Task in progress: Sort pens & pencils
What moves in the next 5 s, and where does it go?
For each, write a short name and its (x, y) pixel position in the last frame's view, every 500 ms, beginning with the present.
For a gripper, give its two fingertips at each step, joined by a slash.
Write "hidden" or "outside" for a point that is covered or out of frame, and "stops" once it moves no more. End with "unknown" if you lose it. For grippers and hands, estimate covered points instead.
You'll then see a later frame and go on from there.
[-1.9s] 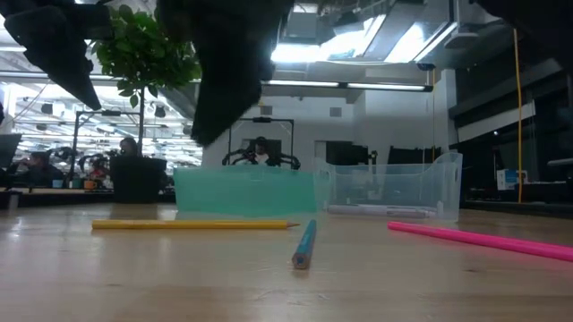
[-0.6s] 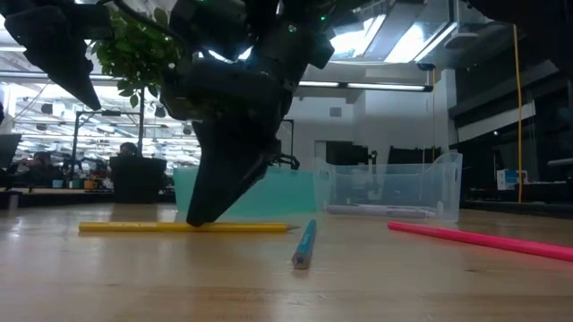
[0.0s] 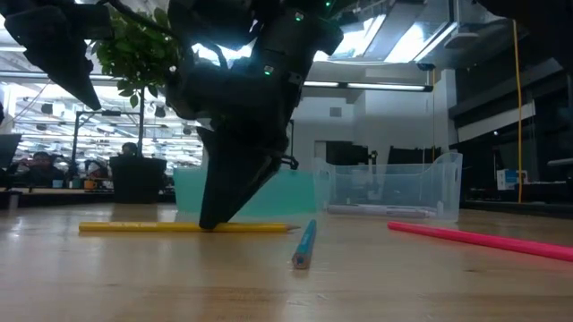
yellow pencil: (189, 227) (200, 225) (207, 224) (210, 224) (213, 224) (214, 224) (213, 224) (214, 224) (217, 224) (224, 225) (231, 225)
robot's right gripper: (233, 217)/(238, 218) (249, 222)/(253, 220) (252, 222)/(253, 222) (253, 222)/(253, 222) (250, 204)/(250, 204) (243, 206)/(244, 206) (244, 207)/(247, 207) (253, 242)/(255, 241) (266, 244)/(268, 243) (272, 242)/(274, 241) (280, 234)/(280, 234)

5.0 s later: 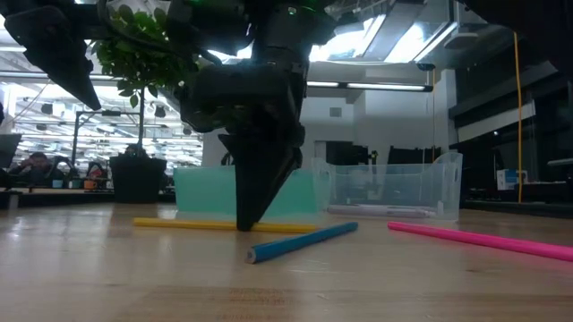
yellow pencil: (231, 225) (232, 221) (231, 219) (225, 223) (219, 227) stops
robot's right gripper: (280, 234)/(280, 234) (281, 234)/(282, 234) (265, 195)/(265, 195) (262, 193)/(262, 193) (265, 191)/(265, 191) (257, 188)/(260, 190) (264, 183)/(270, 189) (265, 181)/(272, 188) (260, 182)/(268, 191) (243, 208)/(252, 213) (248, 224)/(257, 227)

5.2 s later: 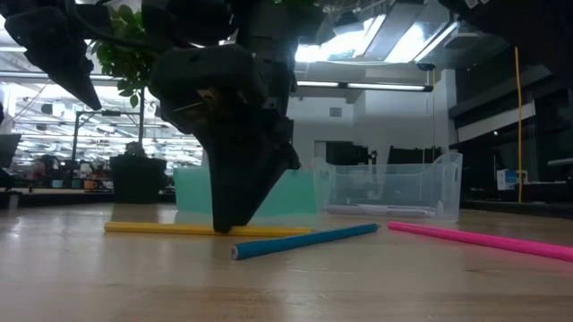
yellow pencil: (215, 230) (224, 228) (238, 225) (243, 223) (248, 220) (249, 220) (249, 220) (248, 220) (245, 220) (236, 220) (238, 216)
robot's right gripper: (256, 227)/(264, 227) (265, 228)/(272, 226) (275, 226)/(281, 223) (278, 224)/(279, 223) (279, 219)/(279, 219) (281, 220)/(281, 220) (275, 223)/(279, 220) (272, 223)/(274, 221) (271, 223)/(273, 221) (253, 206)/(253, 206) (261, 198)/(261, 198)

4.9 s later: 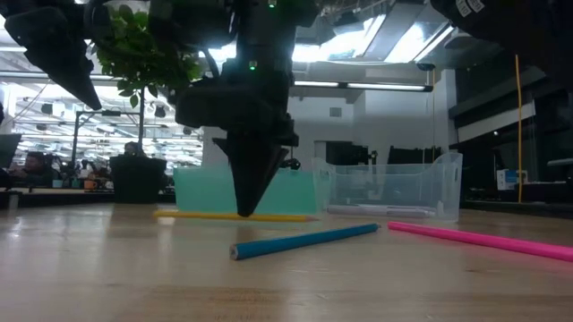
yellow pencil: (236, 216) (241, 216) (244, 190) (249, 175) (248, 200) stops
robot's left gripper: (100, 109)/(98, 106) (100, 109)/(98, 106) (100, 109)/(98, 106) (101, 109)/(99, 106) (103, 108)/(101, 105) (105, 107)/(104, 105) (101, 109)/(99, 106) (102, 107)/(100, 103) (102, 106)/(99, 102) (100, 102)/(96, 97) (103, 98)/(98, 93)
robot's right gripper: (260, 199)/(260, 199) (265, 197)/(265, 197) (262, 173)/(262, 173) (271, 132)/(271, 132) (269, 119)/(269, 119) (265, 121)/(266, 121) (267, 104)/(268, 105) (381, 141)/(381, 141) (476, 160)/(477, 158) (499, 161)/(499, 160) (429, 174)/(431, 174)

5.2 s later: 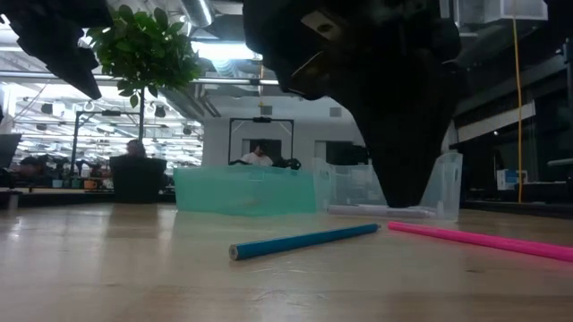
robot's right gripper: (424, 175)/(430, 174) (540, 152)/(544, 140) (501, 167)/(516, 154) (513, 198)/(526, 178) (520, 241)/(532, 218) (514, 243)/(526, 220) (499, 241)/(511, 219) (494, 241)/(506, 220) (492, 242)/(503, 220) (512, 241)/(521, 219) (471, 244)/(483, 223)

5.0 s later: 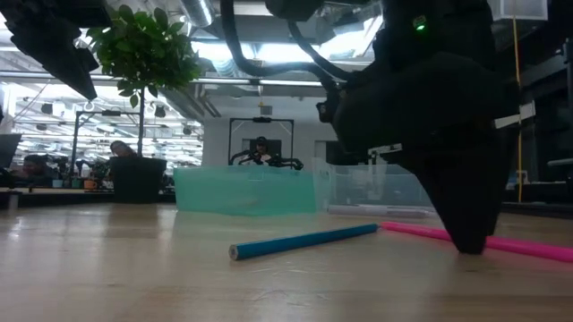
pink pencil: (490, 242) (466, 245) (442, 248) (426, 249) (406, 247) (340, 238) (331, 239) (322, 240) (322, 239) (323, 236) (325, 233)
robot's right gripper: (471, 244)/(483, 223) (444, 248)/(462, 230) (429, 253)/(447, 243) (434, 251)/(438, 249) (422, 223)/(424, 222) (354, 204)/(354, 204) (346, 202)/(347, 202) (326, 197)/(345, 200) (320, 223)/(341, 223) (329, 229)/(343, 229) (335, 230)/(343, 229)

